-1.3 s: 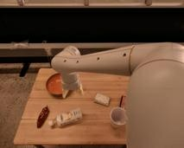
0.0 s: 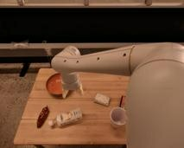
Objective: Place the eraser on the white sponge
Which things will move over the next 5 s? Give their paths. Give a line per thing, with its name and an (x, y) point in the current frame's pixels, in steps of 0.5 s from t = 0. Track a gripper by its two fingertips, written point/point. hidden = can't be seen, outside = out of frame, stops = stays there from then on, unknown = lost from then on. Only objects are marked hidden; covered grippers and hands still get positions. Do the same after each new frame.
robot's right gripper: (65, 97)/(83, 95) (65, 97)/(83, 95) (65, 97)/(83, 95) (84, 94)/(101, 95) (105, 94)/(122, 97) (112, 96)/(128, 100) (118, 97)/(134, 102) (120, 99)/(135, 103) (119, 100)/(134, 103) (123, 102)/(130, 104) (125, 100)/(126, 101)

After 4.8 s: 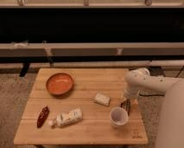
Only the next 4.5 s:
black and orange eraser: (126, 106) (123, 101) (120, 94) (119, 91) (119, 96) (119, 101) (119, 106) (120, 108) (121, 111) (119, 115)
robot's right gripper: (125, 102)/(127, 102) (123, 96)/(124, 97) (120, 89)/(121, 89) (119, 85)/(120, 85) (115, 90)/(117, 91) (115, 94)/(116, 95) (121, 98)/(123, 99) (118, 100)/(128, 104) (114, 100)/(135, 108) (113, 99)/(135, 108)

